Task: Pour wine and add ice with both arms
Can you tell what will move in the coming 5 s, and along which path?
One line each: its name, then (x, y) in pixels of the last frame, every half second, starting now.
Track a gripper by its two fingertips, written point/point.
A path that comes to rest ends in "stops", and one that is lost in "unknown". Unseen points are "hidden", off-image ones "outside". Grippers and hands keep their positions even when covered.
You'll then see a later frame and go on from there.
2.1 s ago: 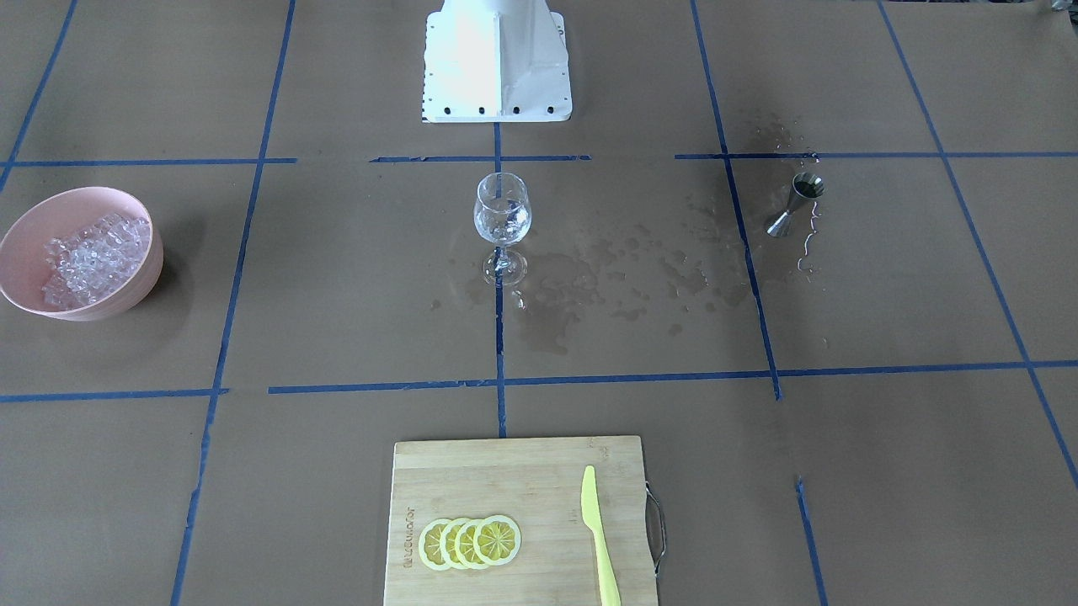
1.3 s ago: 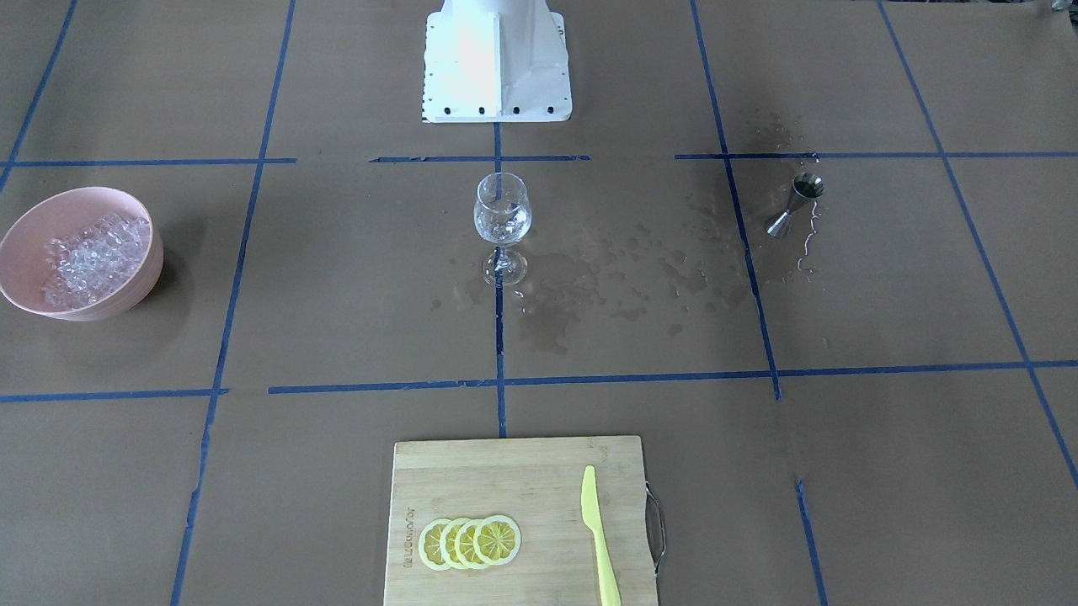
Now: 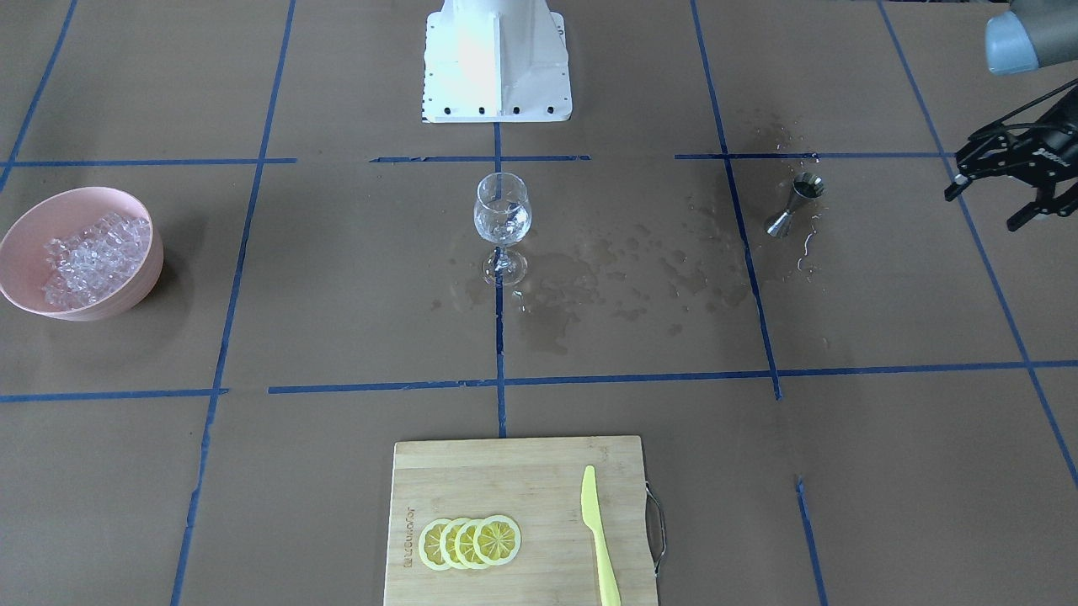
robot's left gripper: (1007, 226)/(948, 198) (937, 201)/(883, 171) (886, 188)/(835, 160) (842, 185)/(794, 161) (847, 188)/(795, 172) (823, 194)/(770, 183) (811, 204)/(757, 195) (809, 208)/(757, 201) (827, 217)/(775, 212) (830, 222)/(781, 218) (816, 226)/(786, 224)

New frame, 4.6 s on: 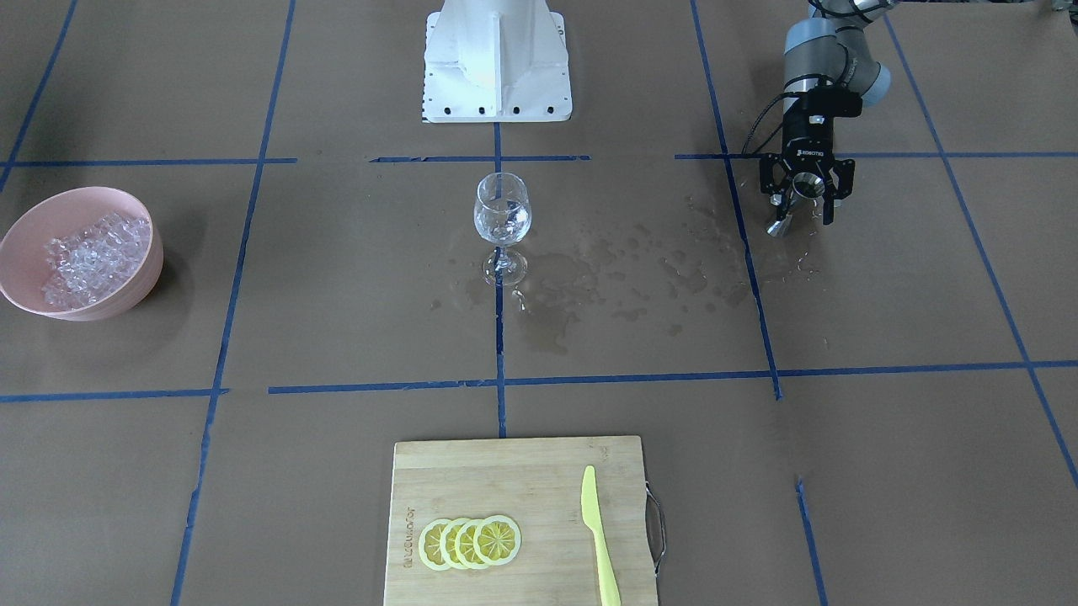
steel jigger: (795, 202) (788, 195) (780, 189) (743, 179) (671, 167) (600, 154) (584, 165) (572, 177) (560, 187) (551, 189) (551, 194)
robot's left gripper: (828, 223)/(782, 219) (811, 227)/(789, 225) (796, 221)/(783, 220) (747, 203)/(733, 201) (662, 188)/(648, 185) (603, 182)/(589, 180) (587, 190)/(573, 189) (577, 204)/(563, 204) (569, 212)/(556, 215) (557, 213)/(547, 217) (556, 216)/(550, 220)

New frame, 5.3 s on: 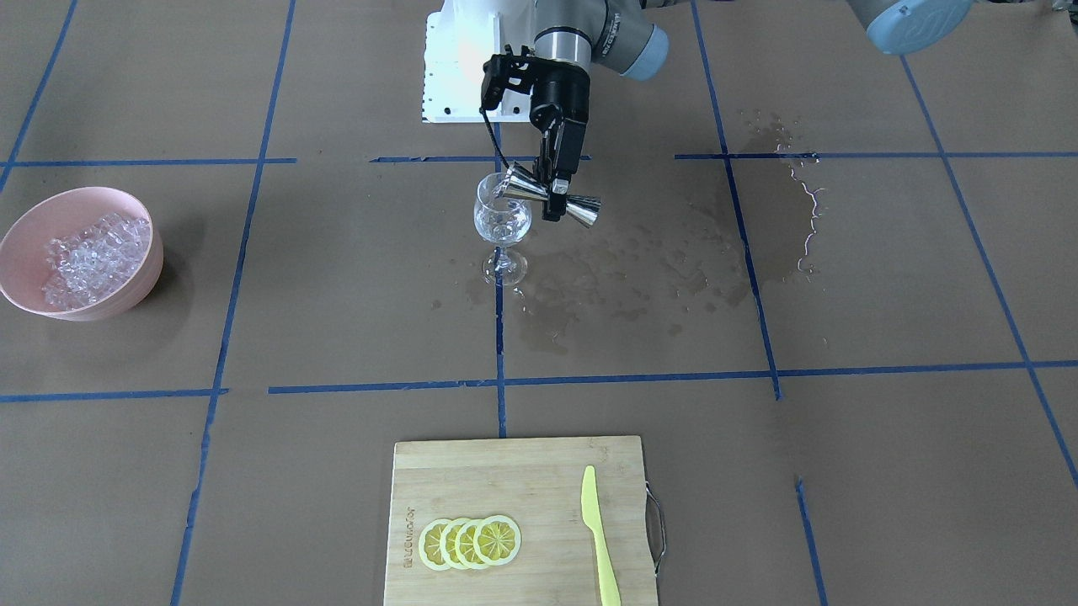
steel jigger: (551, 197) (554, 189) (554, 184) (596, 182) (684, 182) (796, 178) (863, 170) (871, 158) (878, 147) (869, 136) (856, 138)
robot's left gripper: (557, 216)/(552, 221) (558, 208)/(557, 214) (557, 207)/(559, 214) (579, 194)/(580, 201) (677, 200)/(673, 206) (812, 196)/(802, 202) (895, 189)/(881, 196) (904, 183)/(888, 188) (883, 171)/(867, 170) (865, 156)/(853, 152) (853, 155)/(839, 151)

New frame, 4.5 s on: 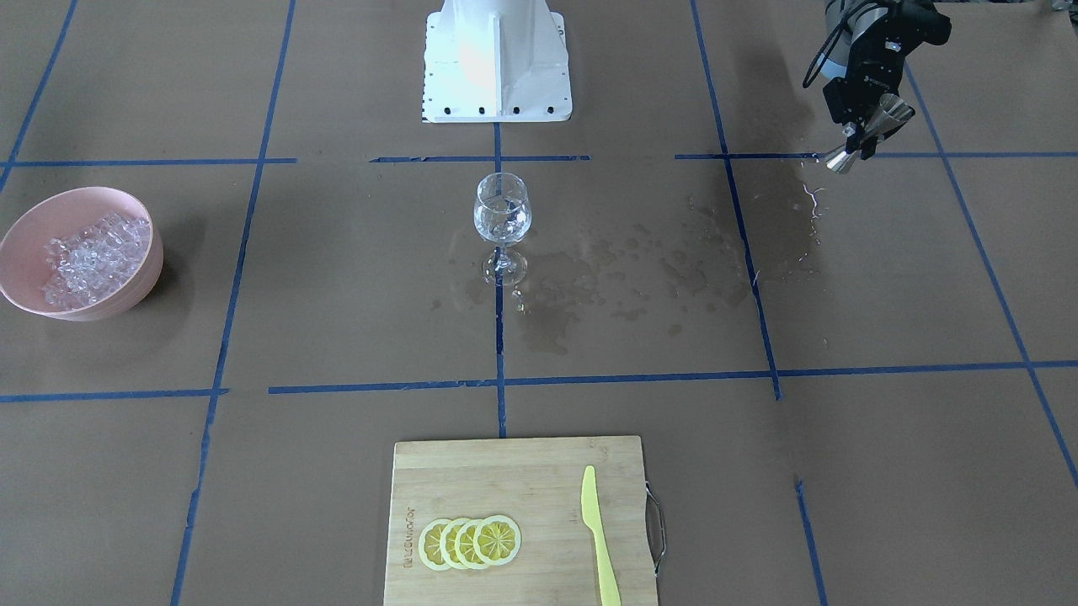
steel jigger: (869, 136) (857, 138) (844, 140) (842, 141) (852, 139) (863, 137) (886, 141) (929, 153) (938, 157) (933, 158) (928, 159)
robot's left gripper: (866, 156)/(853, 152) (853, 155)/(839, 151) (847, 161)/(833, 158) (829, 166)/(816, 163) (831, 157)/(818, 154) (865, 157)/(855, 153) (927, 168)/(918, 165) (940, 175)/(930, 172) (926, 174)/(915, 172) stops

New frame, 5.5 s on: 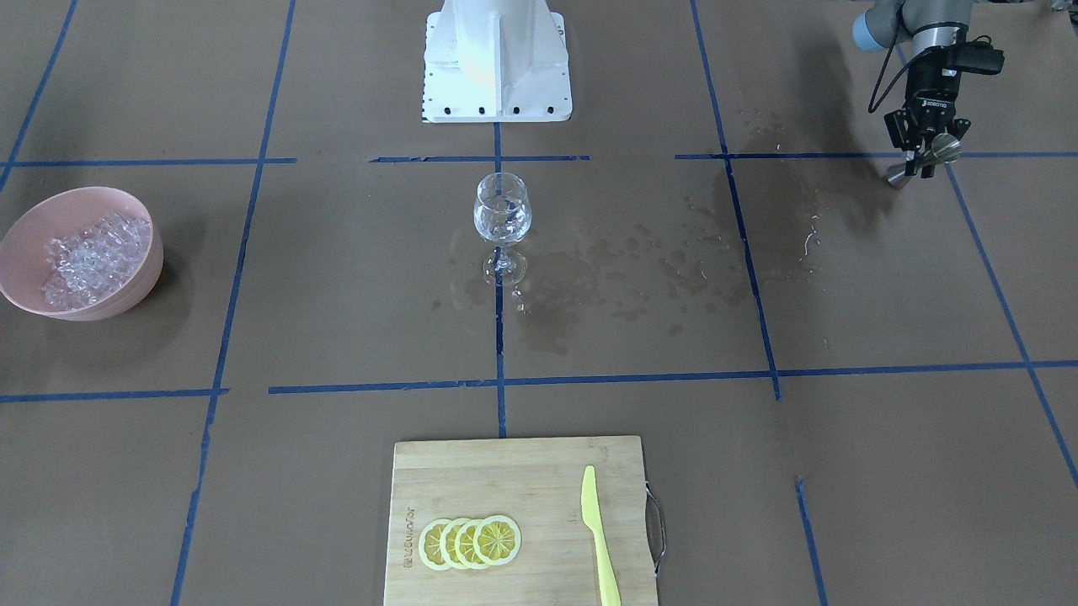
robot's left gripper: (925, 177)/(912, 176) (922, 176)/(900, 174) (928, 172)/(890, 168) (928, 163)/(876, 159) (937, 163)/(884, 161) (957, 163)/(902, 163) (958, 161)/(904, 161) (975, 159)/(920, 160) (973, 150)/(919, 150) (932, 137)/(877, 137) (833, 122)/(779, 122)

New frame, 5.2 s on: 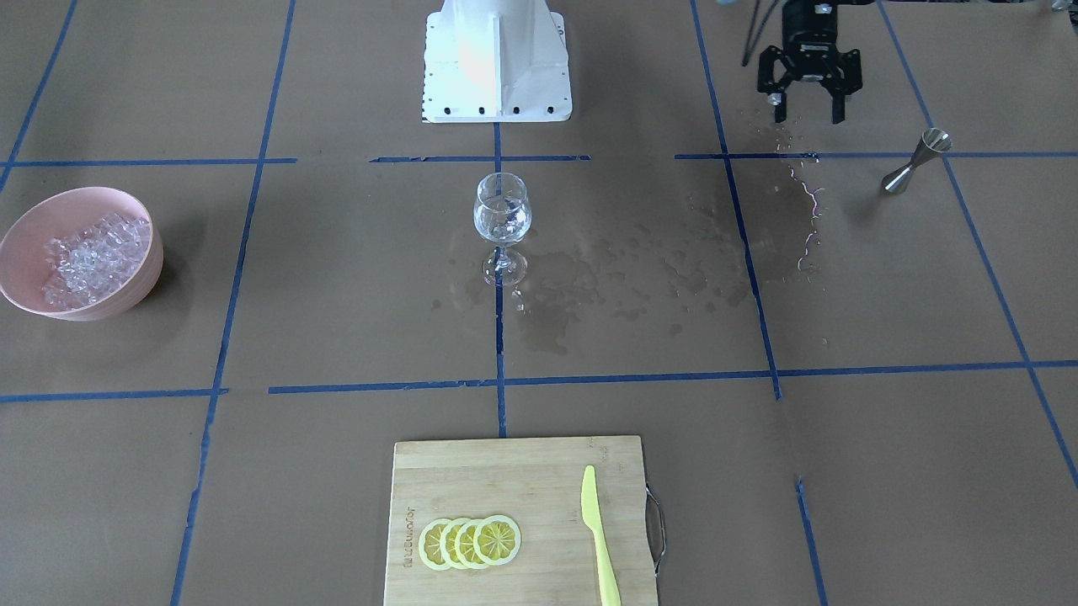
robot's left gripper: (796, 114)/(739, 113) (796, 105)/(732, 107) (871, 65)/(789, 90) (892, 12)/(798, 75) outside/(785, 56) outside/(784, 90) (909, 29)/(805, 157) (1044, 318)/(869, 348) outside/(1064, 372) outside outside
robot's right gripper: outside outside outside outside outside outside outside outside outside outside (55, 268)/outside

